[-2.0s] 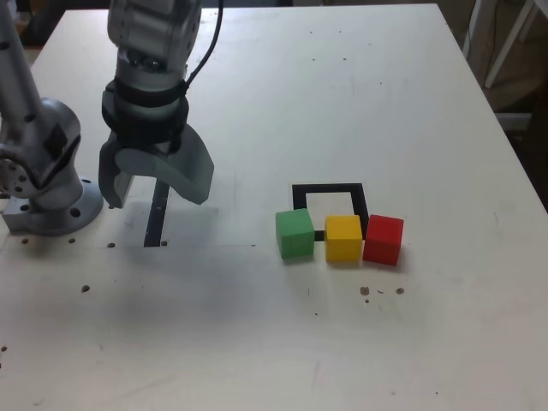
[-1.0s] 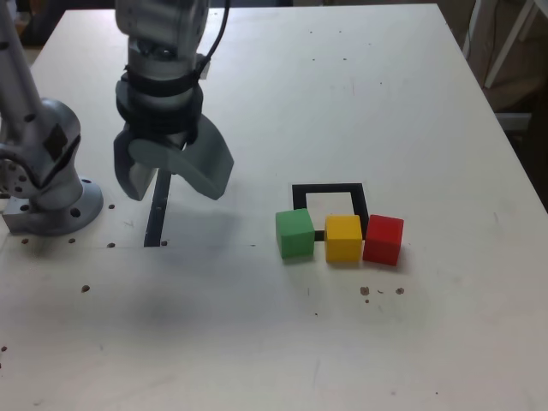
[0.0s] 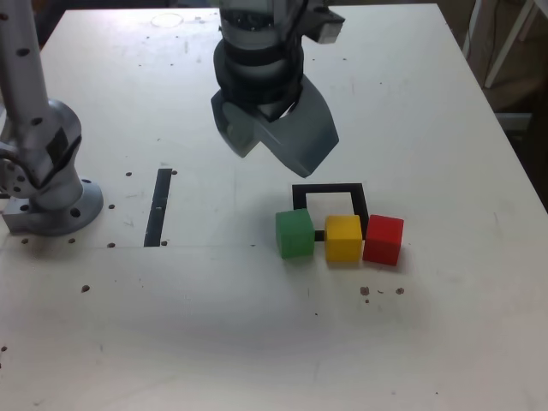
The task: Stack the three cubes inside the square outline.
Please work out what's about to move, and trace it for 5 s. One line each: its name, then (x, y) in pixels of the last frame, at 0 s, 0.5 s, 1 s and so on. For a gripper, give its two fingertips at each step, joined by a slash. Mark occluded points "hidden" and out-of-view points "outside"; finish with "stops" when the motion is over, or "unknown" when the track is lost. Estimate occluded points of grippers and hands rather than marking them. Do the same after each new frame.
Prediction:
red cube: (384, 240) (384, 240) (384, 240) (384, 240) (384, 240) (384, 240) (384, 240) (386, 242) (387, 236) (377, 194) (357, 169)
gripper: (320, 187)/(257, 147) (356, 206)/(314, 145) (387, 224)/(353, 153) (413, 259)/(381, 185) (431, 274)/(400, 204) (422, 269)/(394, 207) (407, 275)/(384, 221) (405, 255)/(392, 224) (404, 248)/(393, 223) (406, 191)/(392, 167) (371, 170)/(350, 154)

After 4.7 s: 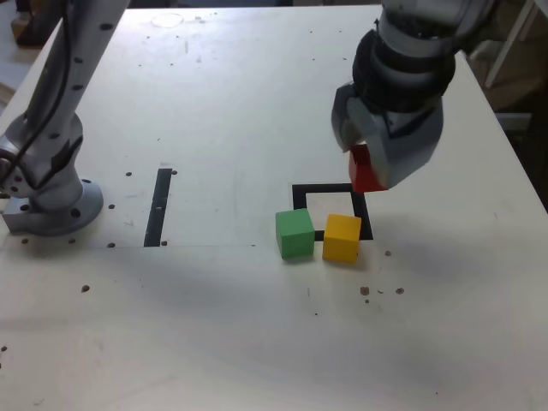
red cube: (370, 167) (348, 170) (331, 174) (331, 183) (332, 193) (332, 200) stops
gripper: (387, 172)/(369, 151) (360, 170)/(337, 156) (335, 168)/(311, 162) (325, 179)/(303, 175) (368, 193)/(309, 183) (368, 189)/(304, 177) (389, 165)/(315, 149) (407, 211)/(322, 189) (402, 242)/(319, 218) (400, 246)/(318, 221) (395, 260)/(316, 234)

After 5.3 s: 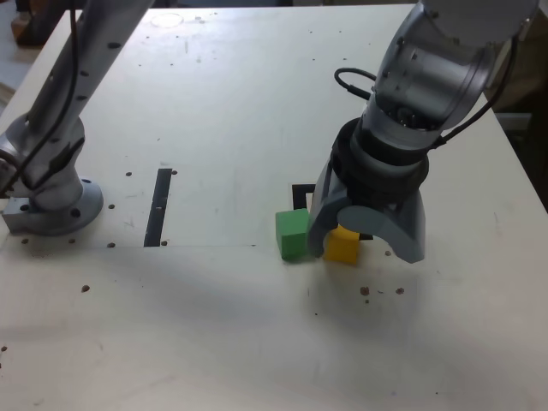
yellow cube: (342, 240) (344, 239) (342, 235) (345, 232) (353, 232) (361, 232) (363, 229) (364, 229) (368, 226) stops
gripper: (401, 265)/(323, 240) (403, 269)/(326, 244) (398, 259)/(322, 235) (398, 261)/(321, 236) (400, 264)/(323, 239) (418, 278)/(340, 251) (396, 264)/(320, 241) (398, 257)/(320, 233) (422, 231)/(337, 222) (405, 233)/(333, 238) (413, 232)/(351, 239)

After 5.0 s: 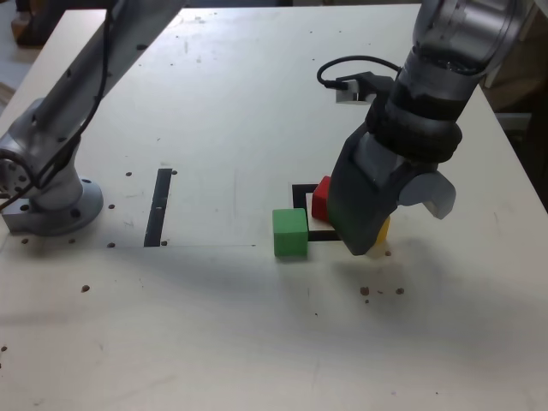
yellow cube: (368, 226) (368, 226) (368, 226) (368, 226) (366, 225) (354, 215) (337, 177) (321, 159) (327, 166) (333, 173) (338, 178)
gripper: (413, 232)/(351, 239) (409, 233)/(351, 238) (399, 240)/(354, 243) (372, 247)/(351, 248) (377, 247)/(356, 249) (363, 236)/(337, 236) (347, 202)/(319, 194) (327, 185)/(301, 174) (337, 192)/(312, 180) (355, 202)/(316, 184) (380, 219)/(308, 184)

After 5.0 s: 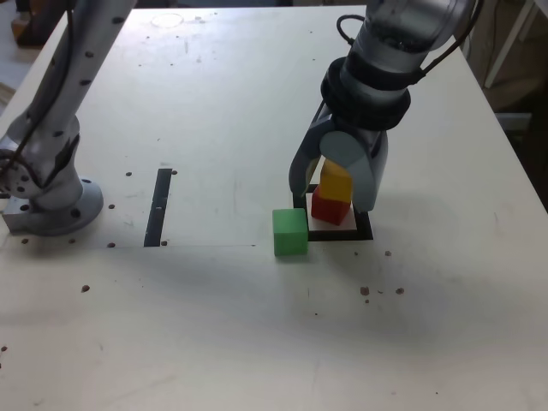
green cube: (290, 232) (290, 232) (290, 232) (290, 232) (288, 232) (285, 233) (281, 232) (264, 200) (269, 145) (299, 128) (328, 139)
gripper: (380, 219)/(308, 184) (367, 195)/(291, 161) (326, 236)/(248, 205) (323, 258)/(248, 229) (319, 276)/(250, 248) (291, 275)/(255, 261) (278, 271)/(255, 262) (272, 261)/(249, 252) (256, 183)/(230, 175) (318, 178)/(292, 168) (333, 185)/(308, 175)

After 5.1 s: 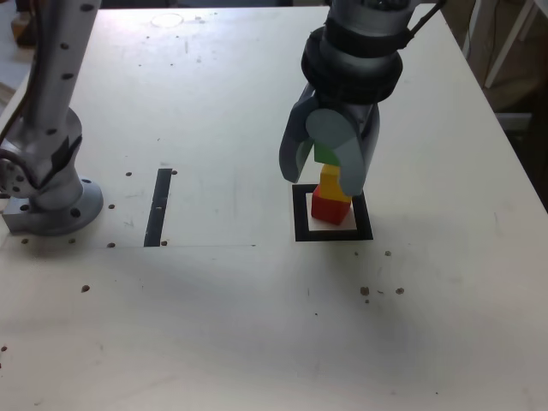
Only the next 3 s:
green cube: (334, 141) (340, 148) (347, 157) stops
gripper: (334, 186)/(309, 176) (341, 193)/(314, 182) (391, 212)/(312, 180) (380, 169)/(298, 143) (289, 146)/(210, 126) (215, 180)/(141, 165) (203, 203)/(131, 190)

